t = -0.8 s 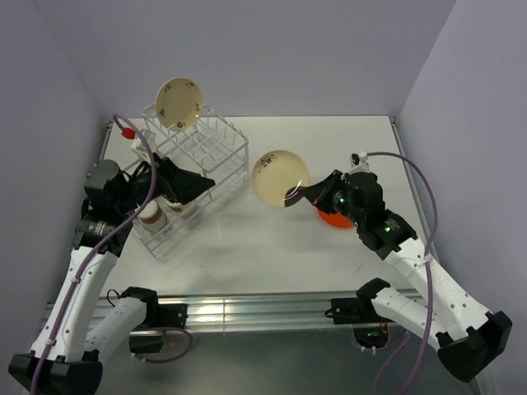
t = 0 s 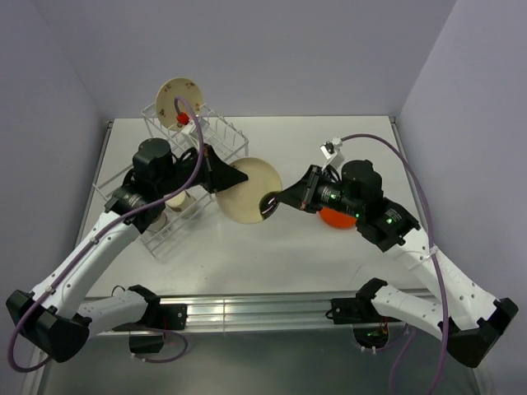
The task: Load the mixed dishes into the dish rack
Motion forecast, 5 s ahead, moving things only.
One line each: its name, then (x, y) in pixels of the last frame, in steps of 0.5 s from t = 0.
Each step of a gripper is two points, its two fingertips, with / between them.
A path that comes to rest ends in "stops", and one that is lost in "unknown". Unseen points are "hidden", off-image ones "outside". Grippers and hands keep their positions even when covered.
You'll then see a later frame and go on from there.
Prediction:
cream plate with black patch: (249, 190) (201, 134) (170, 118) (172, 108) (178, 110) (184, 113) (193, 115) (199, 116) stops
robot's left gripper: (247, 176)/(247, 176) (195, 119)/(197, 120) (160, 103)/(162, 104) (163, 94)/(165, 95) (172, 93)/(174, 94) (179, 101)/(181, 102) (190, 104)/(191, 105) (191, 101)/(205, 110) (178, 97)/(202, 110) (150, 115)/(179, 120) (153, 140)/(178, 151)
robot's right gripper: (276, 196)/(276, 196) (276, 180)/(296, 183) (284, 180)/(305, 183) (287, 180)/(308, 184) (288, 181)/(309, 186) (290, 183)/(310, 188) (290, 184)/(311, 189) (299, 183)/(321, 190) (328, 211)/(345, 229) (351, 221)/(360, 242) (352, 212)/(356, 222)

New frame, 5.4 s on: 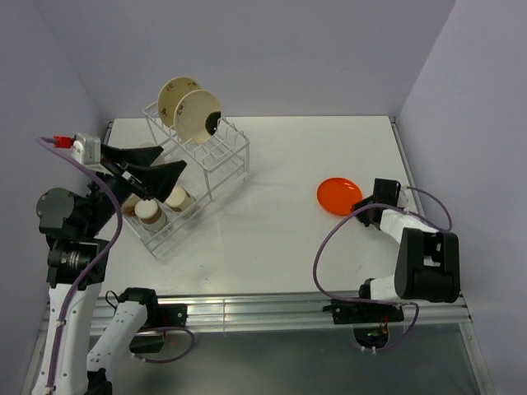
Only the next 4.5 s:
orange plate: (339, 197) (329, 180) (299, 175) (285, 180) (269, 156) (215, 113) (208, 123) (206, 122) (212, 128) (214, 130)
robot's left gripper: (162, 147)/(184, 159) (224, 166)/(237, 174) (252, 174)/(266, 181) (275, 172)/(278, 173) (248, 134)/(249, 134) (200, 102)/(201, 103) (195, 112)/(197, 113) (195, 113)/(197, 113) (200, 117)/(202, 118) (202, 118)/(209, 122)
robot's right gripper: (354, 211)/(354, 211) (348, 191)/(348, 191) (324, 183)/(324, 183) (312, 189)/(312, 189) (317, 164)/(336, 174) (319, 168)/(340, 178) (315, 173)/(336, 182) (314, 175)/(336, 184) stops

